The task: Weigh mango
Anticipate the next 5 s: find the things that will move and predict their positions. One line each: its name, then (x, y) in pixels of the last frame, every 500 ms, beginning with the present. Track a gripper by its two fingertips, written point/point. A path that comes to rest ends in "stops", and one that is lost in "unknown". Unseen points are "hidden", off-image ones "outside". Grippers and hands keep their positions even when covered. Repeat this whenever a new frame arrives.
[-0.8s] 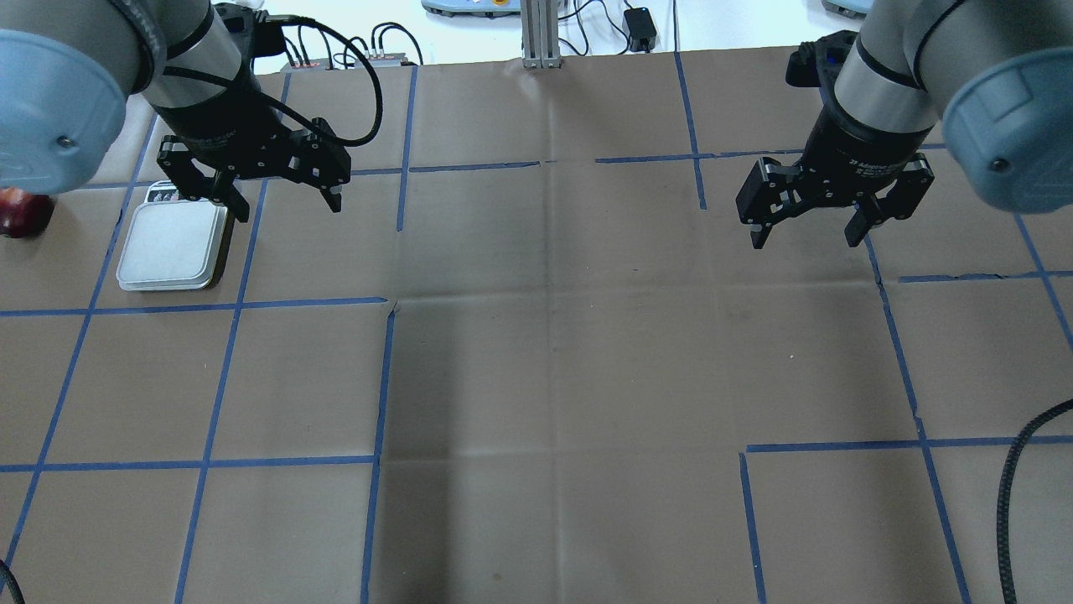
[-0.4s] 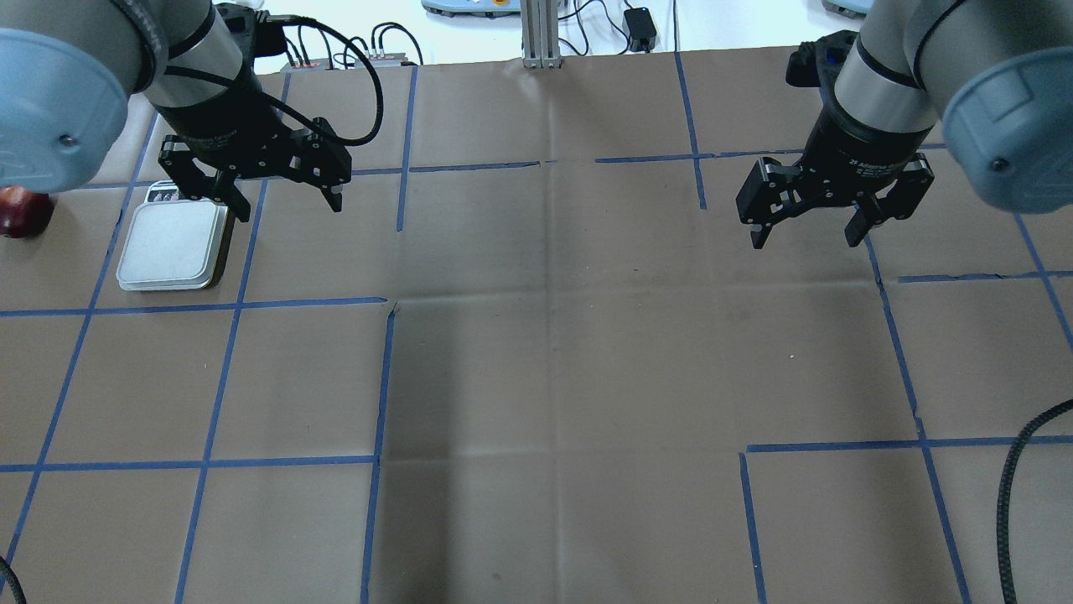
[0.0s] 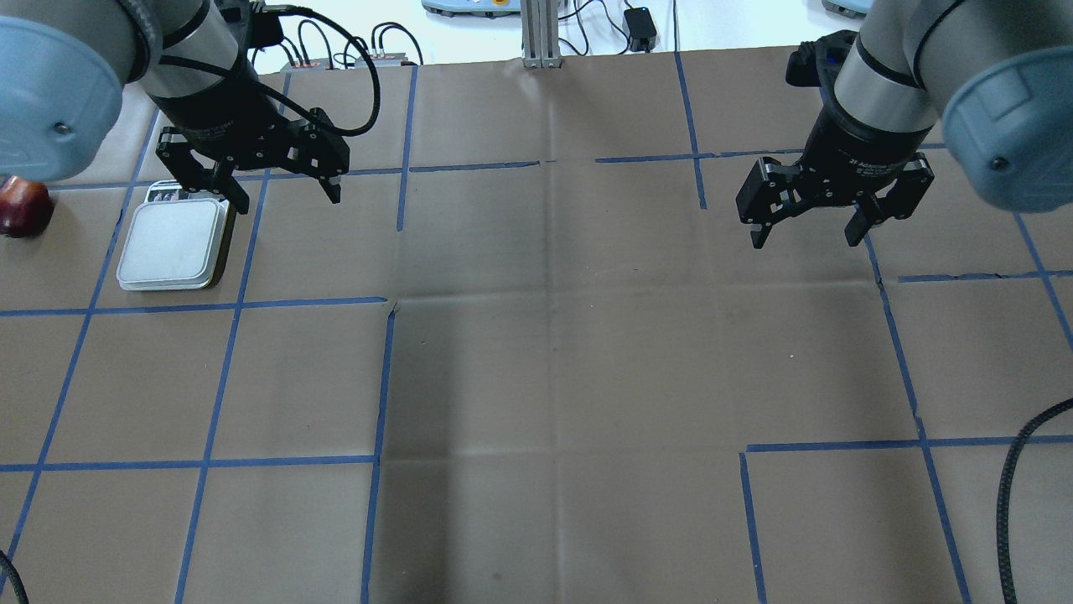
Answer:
dark red mango: (23, 206) (23, 206) (23, 206) (23, 206) (23, 206) (23, 206) (23, 206) (21, 205) (0, 195) (48, 196) (101, 207)
robot's left gripper: (251, 206)/(334, 197) (139, 196)/(217, 186) outside/(39, 182) outside outside outside/(34, 196) (11, 205)/(55, 205) (23, 208)/(54, 209) outside/(29, 195) (27, 197)/(64, 191) (120, 219)/(160, 213)

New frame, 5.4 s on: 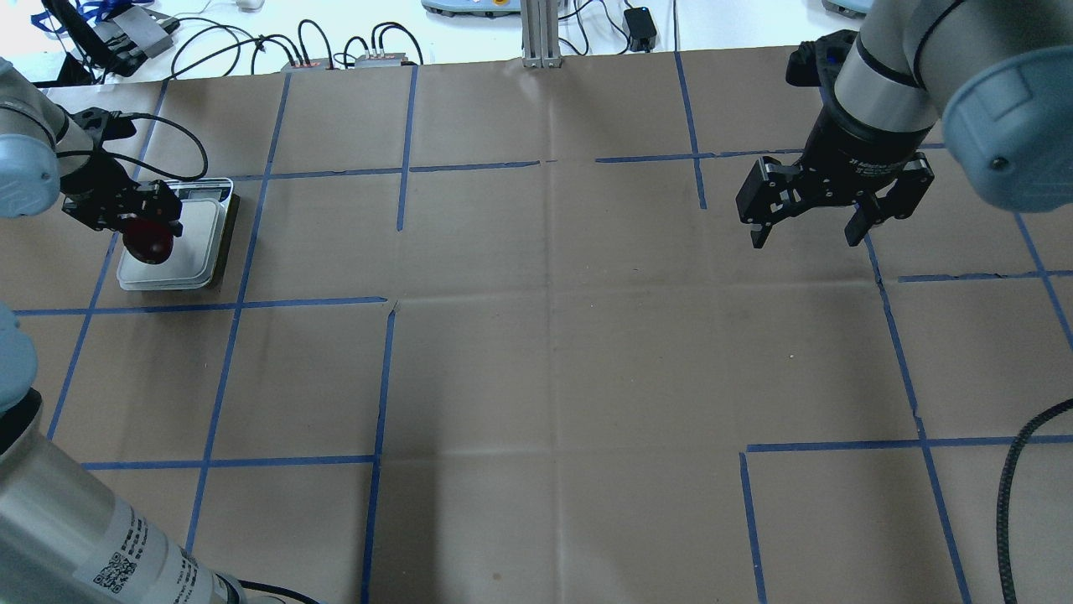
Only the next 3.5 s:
robot's left gripper: (144, 235)/(181, 230) (133, 220)/(186, 213) (84, 181)/(145, 174) (68, 162)/(141, 149) (149, 159)/(229, 141) (240, 179)/(321, 164) (271, 231)/(354, 221) (263, 232)/(347, 224)

